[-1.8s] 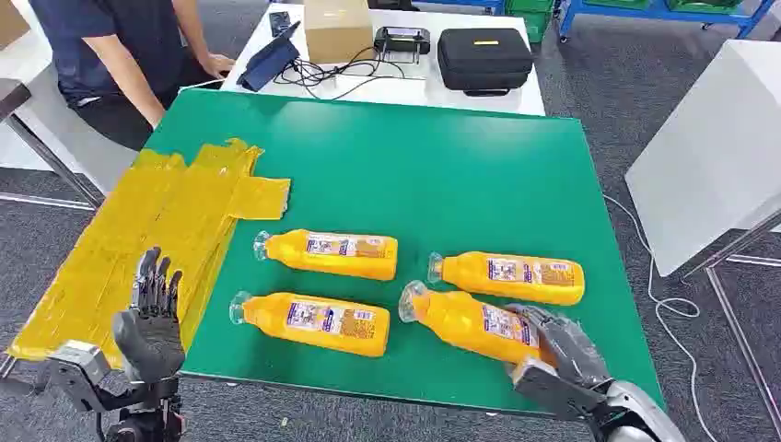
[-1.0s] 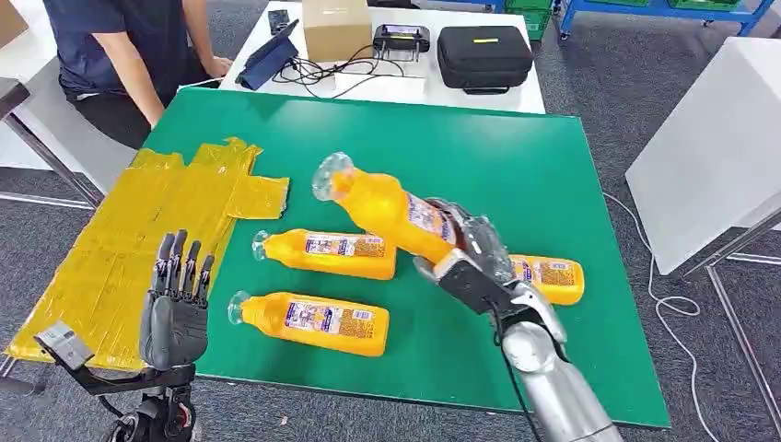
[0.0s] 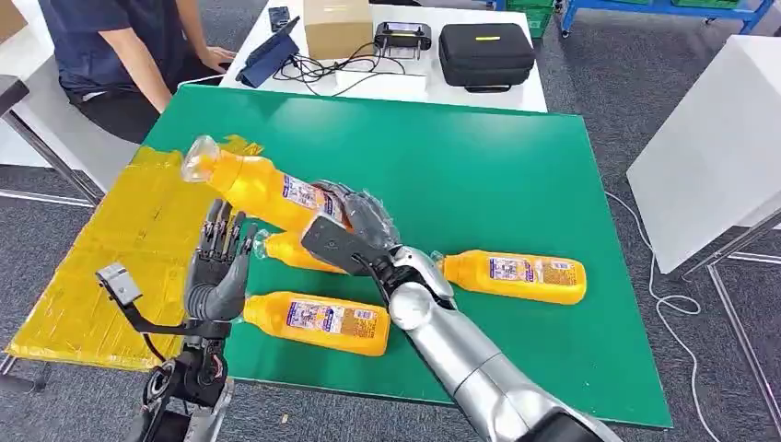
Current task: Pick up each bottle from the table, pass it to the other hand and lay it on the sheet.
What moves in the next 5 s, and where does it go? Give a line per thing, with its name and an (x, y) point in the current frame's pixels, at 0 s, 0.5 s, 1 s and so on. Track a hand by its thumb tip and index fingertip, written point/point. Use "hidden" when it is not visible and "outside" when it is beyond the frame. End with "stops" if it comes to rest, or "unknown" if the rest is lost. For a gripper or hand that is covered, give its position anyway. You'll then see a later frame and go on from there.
orange detergent bottle: (271, 192) (248, 216) (224, 254) (200, 292) (189, 293) (166, 271) (109, 206) (150, 223) (180, 242) (204, 233) (216, 224)
left robot hand: (245, 253)/(242, 214) (253, 248)/(244, 220) (233, 270)/(225, 239) (213, 292)/(206, 259) (211, 289)/(196, 258) (200, 271)/(174, 236) (151, 230)/(121, 168) (184, 238)/(178, 185) (205, 257)/(199, 207) (211, 258)/(202, 208) (185, 242)/(161, 186)
right robot hand: (310, 242)/(315, 184) (278, 259)/(293, 204) (268, 298)/(271, 235) (258, 337)/(248, 266) (261, 336)/(253, 252) (269, 322)/(266, 232) (283, 302)/(279, 229) (289, 297)/(286, 226) (298, 293)/(295, 223) (301, 292)/(299, 225) (309, 310)/(310, 247)
human hand on the left: outside (155, 126)/(143, 143) outside outside outside outside outside outside outside (147, 133)/(128, 164) (161, 120)/(148, 136)
human hand on the right: (220, 70)/(234, 59) (215, 79)/(227, 70) (218, 74)/(231, 64) (221, 69)/(235, 57) (219, 71)/(233, 60) (216, 71)/(231, 61) (212, 55)/(227, 46) (203, 55)/(220, 46) (213, 71)/(230, 62) (214, 82)/(227, 72) (216, 70)/(233, 61)

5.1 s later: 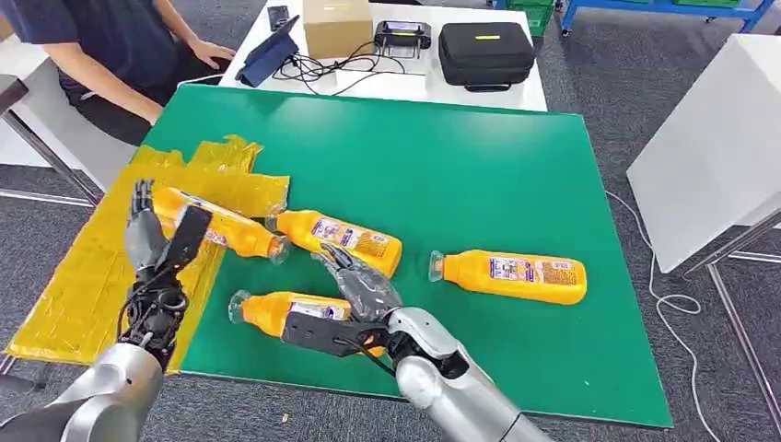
orange detergent bottle: (314, 322) (314, 320) (314, 320) (311, 321) (318, 302) (342, 232) (335, 204) (287, 200) (248, 216) (227, 245) (214, 260)
left robot hand: (178, 238)/(150, 181) (144, 223)/(101, 161) (127, 220)/(76, 166) (121, 220)/(70, 171) (133, 228)/(113, 182) (145, 224)/(147, 188) (188, 232)/(179, 193) (239, 229)/(228, 199) (256, 228)/(253, 195) (245, 243)/(247, 205) (236, 259)/(228, 223)
right robot hand: (310, 315)/(312, 253) (296, 340)/(301, 289) (307, 352)/(318, 294) (316, 353)/(318, 296) (328, 335)/(331, 280) (353, 274)/(369, 221) (352, 256)/(369, 197) (312, 252)/(325, 194) (276, 268)/(291, 205) (255, 296)/(268, 228) (248, 313)/(256, 242)
human hand on the left: (165, 116)/(154, 128) outside (161, 120)/(149, 137) outside outside (25, 61)/(21, 75) (103, 131)/(95, 147) outside (162, 112)/(154, 123) (135, 95)/(130, 106) (100, 66)/(100, 79)
human hand on the right: (217, 67)/(234, 57) (209, 55)/(226, 46) (209, 23)/(229, 13) outside outside outside outside outside (203, 56)/(216, 57) (209, 66)/(222, 64) (215, 72)/(226, 68)

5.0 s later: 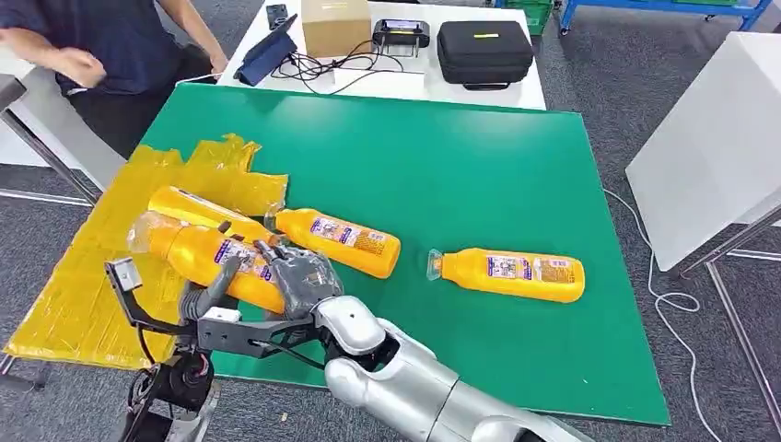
orange detergent bottle: (217, 223) (217, 223) (217, 223) (217, 223) (217, 223) (218, 221) (215, 223) (215, 223) (189, 184) (203, 50) (219, 52)
orange detergent bottle: (214, 260) (206, 250) (146, 230) (158, 251) (181, 283) (189, 279) (191, 282) (193, 281) (194, 280) (194, 280) (187, 254)
left robot hand: (236, 259)/(228, 223) (225, 239)/(204, 208) (184, 229)/(137, 197) (191, 262)/(181, 212) (207, 297)/(215, 245) (214, 290)/(215, 238) (204, 274)/(193, 221) (169, 248)/(135, 190) (138, 224)/(85, 159) (143, 221)/(93, 149) (133, 223)/(86, 141)
right robot hand: (248, 313)/(256, 242) (250, 313)/(258, 245) (302, 270)/(316, 208) (317, 262)/(335, 202) (317, 265)/(332, 208) (327, 272)/(337, 214) (341, 274)/(351, 216) (349, 270)/(359, 216) (354, 266)/(364, 215) (359, 271)/(369, 220) (372, 284)/(381, 231)
human hand on the left: (100, 66)/(100, 79) (153, 104)/(145, 117) outside (149, 127)/(139, 145) (44, 55)/(36, 68) (133, 98)/(121, 116) (165, 111)/(155, 123) (181, 152)/(163, 165) (178, 175)/(170, 190) (220, 101)/(234, 113) (206, 140)/(218, 154)
human hand on the right: (215, 72)/(226, 68) (192, 24)/(203, 23) outside (194, 55)/(206, 59) (205, 70)/(216, 74) (203, 63)/(215, 68) outside outside (196, 56)/(209, 62) outside (193, 56)/(209, 61)

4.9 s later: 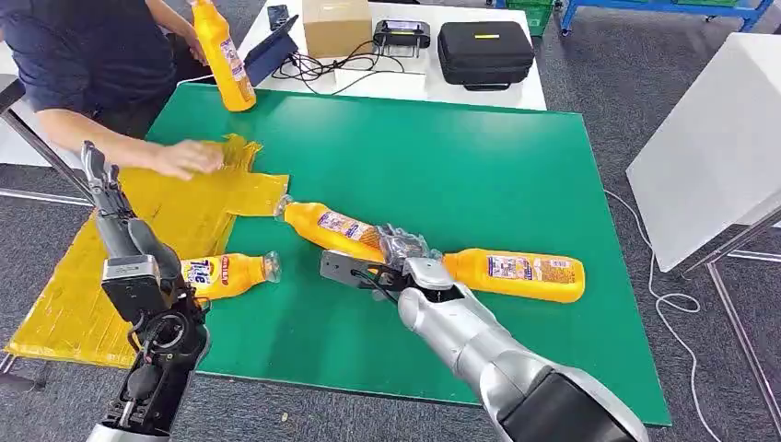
orange detergent bottle: (223, 54) (202, 48) (182, 36) (161, 16) (167, 28) (205, 46) (218, 53) stops
orange detergent bottle: (194, 280) (157, 153) (150, 57) (217, 74) stops
orange detergent bottle: (345, 234) (356, 234) (364, 233) stops
orange detergent bottle: (510, 276) (518, 279) (525, 282) stops
left robot hand: (137, 222)/(90, 143) (119, 226)/(71, 135) (104, 230)/(55, 128) (102, 233)/(53, 130) (103, 241)/(52, 139) (96, 245)/(44, 142) (91, 241)/(43, 134) (113, 232)/(72, 121) (130, 232)/(94, 121) (112, 276)/(75, 173) (78, 307)/(38, 198)
right robot hand: (370, 283)/(378, 228) (380, 285)/(394, 241) (388, 287)/(407, 250) (390, 267)/(415, 226) (393, 213)/(419, 153) (385, 194)/(404, 126) (364, 239)/(393, 185) (375, 261)/(400, 204) (366, 253)/(396, 198) (400, 231)/(407, 155) (477, 255)/(482, 165)
human hand on the left: (214, 148)/(223, 162) (178, 108)/(197, 121) (166, 83)/(189, 97) (185, 66)/(204, 85) (160, 30)/(182, 46) (192, 61)/(208, 81) (182, 68)/(193, 86) (138, 103)/(137, 115) (160, 115)/(151, 130) outside (165, 112)/(155, 127)
human hand on the right: (196, 56)/(211, 61) (180, 55)/(200, 60) (162, 46)/(184, 48) (149, 17)/(165, 15) (148, 16)/(168, 26) (150, 30)/(169, 35) (161, 27)/(177, 32) (178, 18)/(190, 26) (178, 23)/(191, 29) outside outside

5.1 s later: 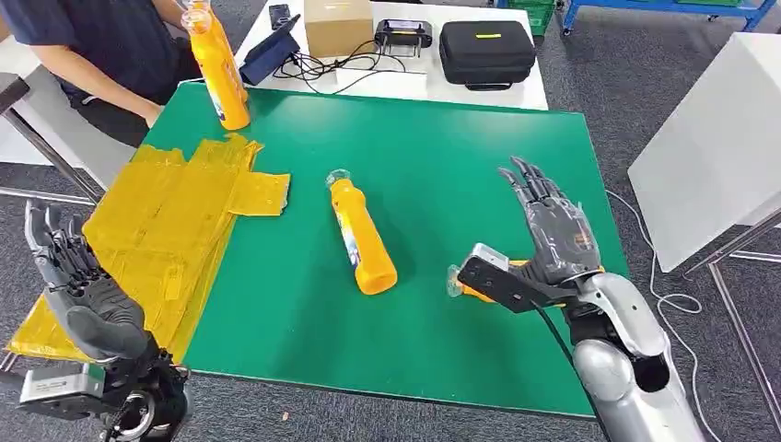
orange detergent bottle: (531, 282) (531, 282) (531, 282) (532, 282) (529, 279) (524, 274) (510, 222) (475, 159) (416, 128) (363, 144) (310, 159)
left robot hand: (71, 313)/(31, 201) (2, 327)/(6, 234) (18, 307)/(17, 221) (33, 288)/(28, 208) (39, 280)/(34, 204) (40, 282)/(35, 206) (95, 269)/(107, 208) (157, 252)/(176, 207) (199, 233)/(205, 195) (220, 215)/(218, 180) (241, 198)/(231, 165)
right robot hand: (494, 263)/(500, 170) (574, 269)/(569, 194) (572, 283)/(568, 221) (569, 297)/(568, 247) (565, 300)/(565, 256) (558, 294)/(560, 254) (545, 254)/(552, 207) (510, 207)/(522, 151) (450, 187)/(466, 127) (401, 206)/(416, 147) (352, 225)/(367, 167)
human hand on the left: (165, 112)/(155, 127) (153, 123)/(146, 142) (164, 110)/(157, 126) (175, 97)/(167, 111) (170, 90)/(165, 103) (156, 86)/(155, 100) (164, 81)/(163, 96) (167, 78)/(166, 94) (160, 81)/(160, 94) (167, 83)/(163, 97) (173, 86)/(166, 100)

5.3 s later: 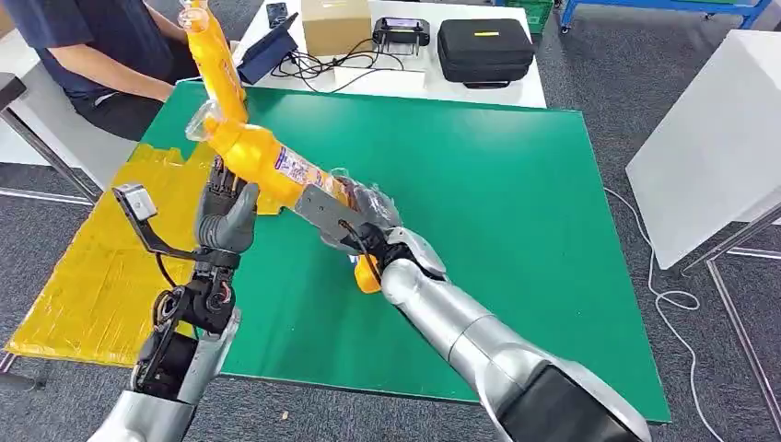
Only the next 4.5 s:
orange detergent bottle: (278, 168) (239, 186) (205, 204) (168, 205) (132, 201) (154, 206) (191, 237) (201, 258) (204, 261) (207, 261)
left robot hand: (254, 187)/(239, 156) (257, 189)/(238, 154) (231, 205)/(224, 164) (206, 206)/(180, 172) (182, 203)/(128, 177) (184, 228)/(151, 172) (207, 254)/(208, 204) (218, 273)/(225, 229) (220, 276)/(222, 230) (220, 276)/(215, 227)
right robot hand: (322, 237)/(337, 178) (298, 239)/(307, 186) (271, 258)/(282, 208) (268, 254)/(279, 202) (271, 244)/(281, 189) (332, 201)/(334, 135) (342, 197)/(341, 129) (342, 200)/(340, 132) (341, 210)/(336, 147) (340, 221)/(333, 165)
human hand on the left: (177, 88)/(168, 101) (173, 94)/(165, 106) (163, 107)/(152, 125) (169, 100)/(158, 116) (178, 87)/(170, 100) (176, 91)/(167, 104) (163, 108)/(151, 126) (162, 109)/(150, 129) (160, 93)/(157, 109) (157, 72)/(167, 84)

